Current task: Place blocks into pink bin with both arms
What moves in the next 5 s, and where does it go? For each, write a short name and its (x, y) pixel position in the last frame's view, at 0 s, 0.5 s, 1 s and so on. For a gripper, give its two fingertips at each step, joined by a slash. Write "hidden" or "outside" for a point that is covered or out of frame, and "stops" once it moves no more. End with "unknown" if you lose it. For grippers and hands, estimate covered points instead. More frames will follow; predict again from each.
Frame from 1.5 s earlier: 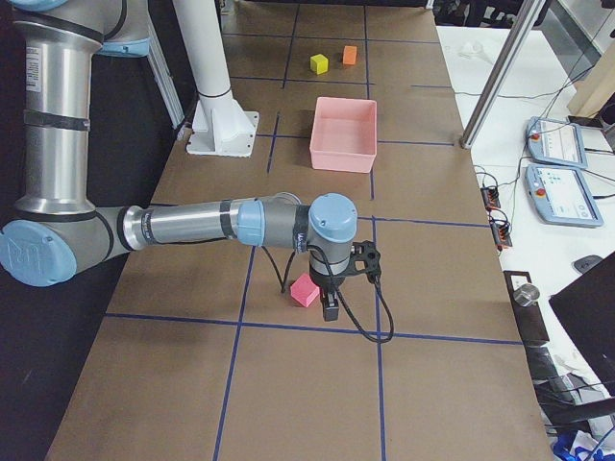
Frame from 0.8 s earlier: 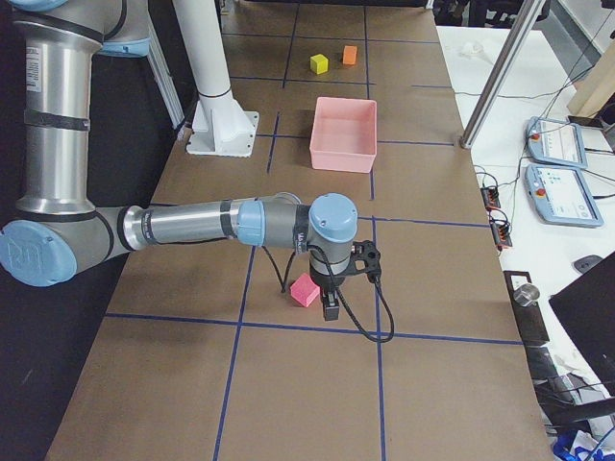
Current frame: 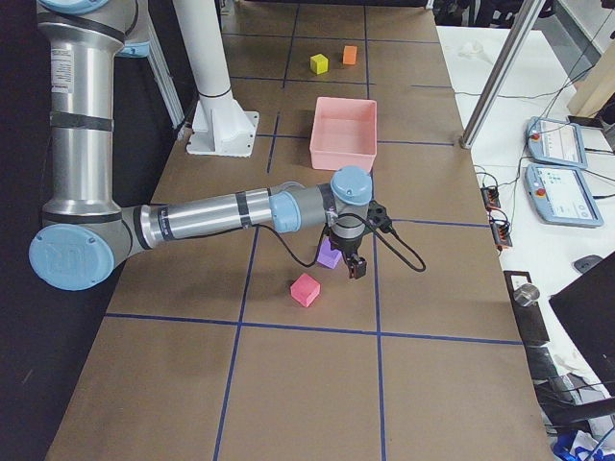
purple block: (330, 254) (330, 254) (330, 254) (330, 253) (330, 252) (330, 250) (336, 213) (343, 157) (346, 124) (344, 134) (352, 140)
robot's left gripper: outside outside outside outside outside outside outside outside/(340, 2) outside/(348, 5) (359, 5)/(350, 13) (354, 27)/(347, 35)
robot's right gripper: (335, 250)/(352, 276) (331, 244)/(353, 263) (323, 240)/(345, 257) (318, 243)/(340, 259) (317, 249)/(338, 264) (324, 242)/(339, 253) (341, 203)/(349, 217) (353, 142)/(354, 156) (349, 109)/(346, 121) (346, 104)/(342, 120) (356, 117)/(356, 135)

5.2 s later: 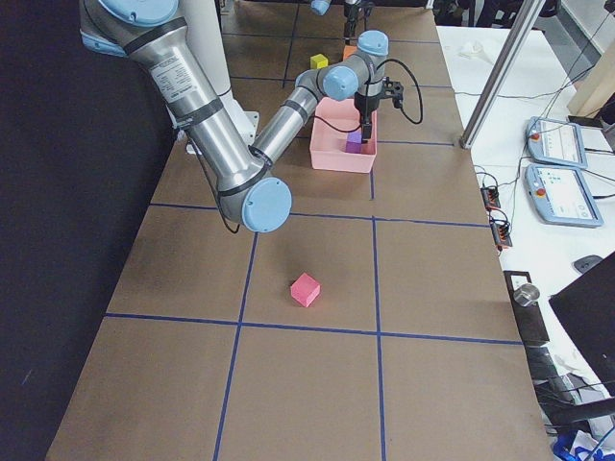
orange block: (350, 55) (350, 55) (350, 55) (357, 52) (365, 50) (358, 66) (345, 90) (332, 115) stops
robot's left gripper: (352, 35)/(347, 43) (349, 45)/(346, 52) (349, 51)/(346, 59) (350, 57)/(347, 62) (362, 52)/(360, 57) (368, 46)/(369, 52) (352, 74)/(353, 80) (343, 84)/(344, 95) stops
robot's right gripper: (361, 122)/(363, 141) (367, 133)/(370, 153) (365, 138)/(369, 158) (363, 143)/(369, 163) (362, 152)/(369, 172) (352, 188)/(364, 210) (330, 231)/(346, 256) (319, 265)/(337, 289) (308, 276)/(329, 297) (298, 275)/(320, 294) (293, 283)/(313, 301)

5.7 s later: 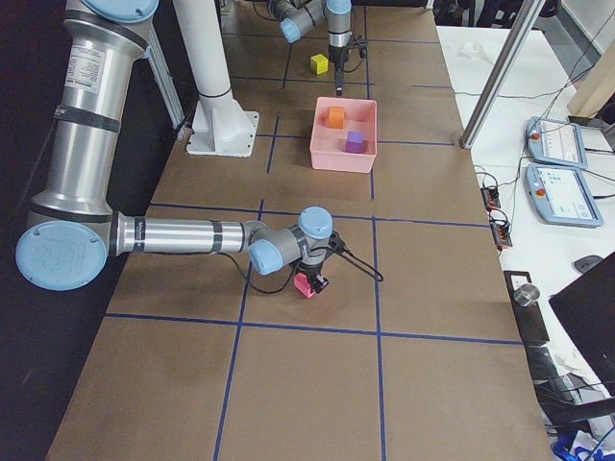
pink-red block: (307, 283) (329, 235) (342, 176) (343, 136) (328, 146) (324, 152) stops
robot's left gripper: (340, 84)/(340, 95) (343, 67)/(338, 77) (349, 46)/(340, 55) (353, 30)/(342, 38) (348, 28)/(336, 35) (342, 35)/(328, 41) (334, 47)/(321, 52) (330, 53)/(317, 58) (324, 59)/(310, 64) (321, 65)/(309, 69) (321, 67)/(312, 69)
robot's right gripper: (301, 273)/(313, 286) (319, 232)/(327, 247) (343, 162)/(345, 177) (339, 118)/(337, 131) (328, 113)/(321, 127) (329, 110)/(323, 127) (338, 113)/(335, 132) (341, 118)/(338, 137) (341, 119)/(338, 138) (340, 120)/(338, 139) (349, 127)/(351, 147)

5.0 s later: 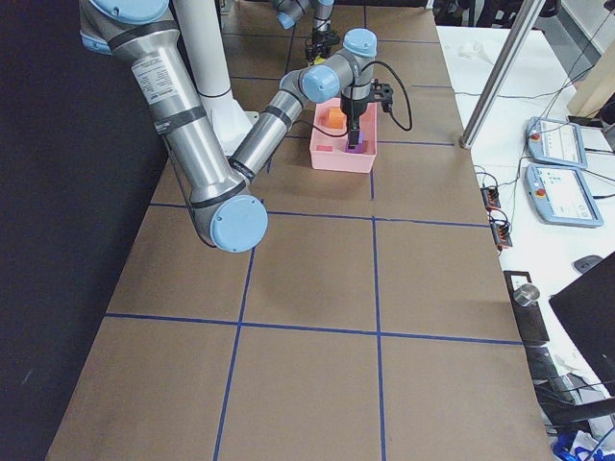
yellow block: (319, 63) (326, 71) (333, 78) (337, 88) (334, 100) (335, 130) (336, 142) stops
robot's left gripper: (321, 67)/(312, 69) (332, 66)/(324, 69) (341, 71)/(335, 75) (338, 91)/(334, 98) (336, 95)/(330, 106) (339, 84)/(331, 95) (359, 49)/(351, 59) (362, 8)/(355, 16) (345, 0)/(340, 8) (339, 1)/(335, 9) (336, 1)/(332, 9)
robot's right gripper: (349, 127)/(351, 147) (358, 160)/(368, 183) (349, 207)/(366, 233) (323, 245)/(340, 273) (311, 259)/(326, 288) (291, 282)/(299, 316) (292, 290)/(295, 326) (308, 285)/(311, 319) stops

